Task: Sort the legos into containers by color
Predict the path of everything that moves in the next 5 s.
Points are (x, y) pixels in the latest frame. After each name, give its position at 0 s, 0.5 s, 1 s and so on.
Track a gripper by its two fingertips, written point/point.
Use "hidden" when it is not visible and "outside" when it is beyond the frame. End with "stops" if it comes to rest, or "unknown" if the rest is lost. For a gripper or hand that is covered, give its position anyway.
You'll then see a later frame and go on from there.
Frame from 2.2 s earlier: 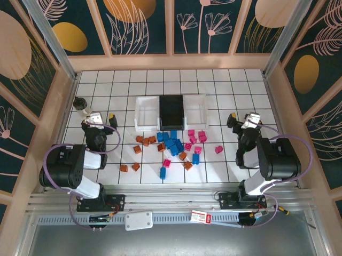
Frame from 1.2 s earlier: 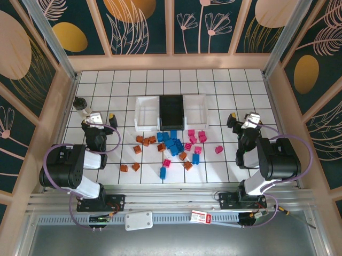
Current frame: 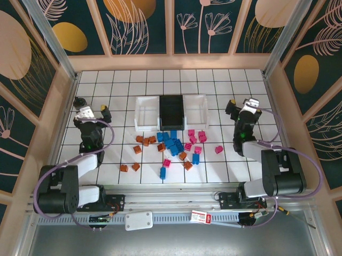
pink lego brick: (219, 149) (219, 149) (219, 149) hidden hidden hidden hidden (191, 108) stops
robot's left gripper: (82, 113)/(101, 106) (80, 118)/(88, 102) (99, 114)/(106, 101) (108, 118)/(115, 107) (113, 120)/(121, 109) (117, 120)/(126, 110) (113, 129)/(124, 119) (113, 149)/(123, 141) (115, 168)/(127, 160) (120, 171)/(130, 167) (122, 168)/(128, 165)
robot's right gripper: (235, 101)/(253, 107) (230, 113)/(243, 123) (217, 135)/(230, 144) (216, 147)/(225, 153) (217, 148)/(221, 150) (199, 112)/(203, 113) (191, 106)/(202, 108) (194, 111)/(205, 113) (196, 115)/(206, 117) (198, 115)/(208, 118) (200, 116)/(210, 119)

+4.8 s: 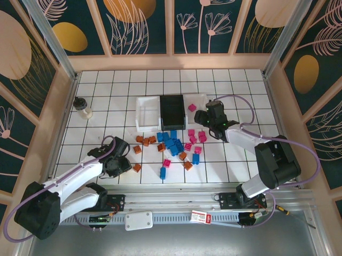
orange lego brick: (137, 167) (137, 167) (137, 167) (137, 167) (137, 167) (137, 167) hidden hidden hidden hidden (156, 118)
robot's left gripper: (121, 171)/(127, 168) (126, 148)/(132, 145) (147, 115)/(152, 113) (146, 112)/(158, 108) (143, 114)/(157, 110) (134, 152)/(149, 150) (132, 170)/(143, 168) (133, 169)/(136, 169) (149, 124)/(153, 123) (148, 111)/(152, 110) (146, 109)/(158, 105)
robot's right gripper: (199, 115)/(209, 118) (202, 112)/(213, 115) (203, 113)/(213, 116) (204, 115)/(214, 118) (204, 116)/(214, 119) (204, 117)/(214, 121) (204, 118)/(215, 121) (204, 118)/(215, 121) (204, 117)/(215, 121) (205, 119)/(216, 123) (201, 128)/(212, 131)

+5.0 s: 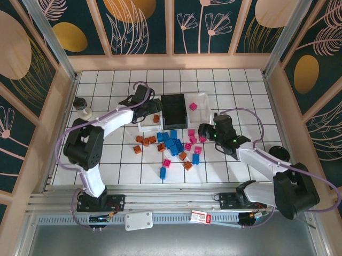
blue lego brick: (196, 158) hidden hidden hidden hidden hidden hidden hidden (165, 108) stops
robot's left gripper: (146, 109)/(158, 106) (141, 127)/(157, 123) (138, 131)/(155, 127) (134, 131)/(151, 127) (130, 133)/(147, 129) (127, 134)/(145, 130) (129, 136)/(147, 133) (149, 158)/(165, 162) (157, 171)/(168, 175) (162, 171)/(165, 171) (166, 121)/(169, 121)
robot's right gripper: (202, 128)/(212, 131) (192, 150)/(203, 151) (193, 158)/(200, 159) (184, 132)/(190, 132) (172, 111)/(177, 111) (168, 107)/(173, 108) (163, 101)/(172, 103) (179, 112)/(189, 114) (189, 112)/(200, 115) (195, 109)/(206, 113) (198, 111)/(210, 115)

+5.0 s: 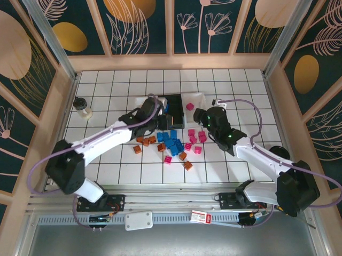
robot's left gripper: (166, 120)/(169, 121) (166, 106)/(173, 105) (146, 109)/(158, 106) (150, 107)/(161, 105) (156, 102)/(162, 100) (158, 97)/(162, 96) (157, 99)/(165, 96) (150, 87)/(165, 81) (142, 120)/(156, 115) (134, 126)/(149, 121) (129, 132)/(144, 126)
robot's right gripper: (199, 111)/(210, 115) (202, 114)/(213, 118) (203, 116)/(214, 120) (204, 117)/(215, 121) (205, 118)/(217, 122) (205, 119)/(216, 123) (205, 124)/(216, 128) (200, 131)/(211, 134) (200, 139)/(209, 141) (200, 138)/(205, 139) (192, 107)/(197, 108)

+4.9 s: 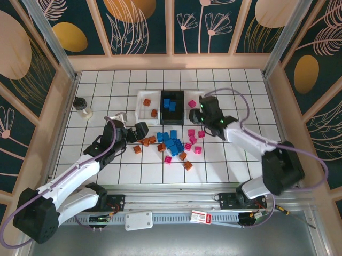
pink lego brick: (201, 134) (201, 134) (201, 134) hidden hidden hidden hidden hidden (193, 108) stops
orange lego brick: (137, 149) (137, 149) (137, 149) (137, 149) (137, 149) (137, 149) hidden hidden hidden hidden (147, 107)
robot's left gripper: (130, 131)/(145, 126) (127, 136)/(143, 130) (128, 135)/(144, 129) (130, 136)/(146, 131) (130, 137)/(146, 131) (130, 137)/(146, 132) (130, 143)/(142, 139) (132, 150)/(139, 148) (140, 121)/(143, 120) (144, 106)/(150, 104) (148, 102)/(164, 97)
robot's right gripper: (193, 114)/(198, 114) (190, 105)/(200, 107) (198, 127)/(210, 129) (198, 133)/(206, 134) (198, 125)/(203, 125) (189, 106)/(199, 107) (191, 112)/(202, 114) (193, 113)/(204, 114) (193, 121)/(204, 122) (190, 135)/(200, 135) (193, 144)/(204, 145)

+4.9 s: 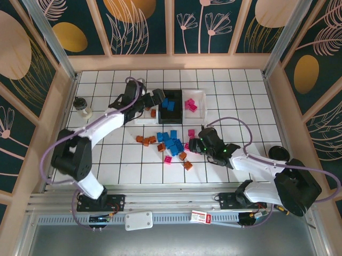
pink lego brick: (198, 150) (195, 138) (192, 125) (190, 113) stops
orange lego brick: (139, 139) hidden hidden hidden hidden hidden hidden hidden hidden (142, 115) (142, 115)
robot's left gripper: (145, 101)/(161, 95) (140, 123)/(155, 119) (137, 136)/(152, 133) (136, 140)/(148, 137) (132, 139)/(142, 136) (135, 138)/(139, 136) (135, 129)/(139, 127) (141, 103)/(150, 100) (140, 115)/(156, 110) (135, 128)/(151, 124) (134, 129)/(150, 125)
robot's right gripper: (192, 143)/(203, 144) (194, 148)/(201, 149) (197, 116)/(202, 117) (190, 104)/(200, 107) (191, 106)/(201, 108) (192, 108)/(202, 110) (194, 111)/(204, 113) (194, 118)/(204, 119) (179, 148)/(191, 146) (179, 159)/(189, 156) (180, 157)/(186, 155)

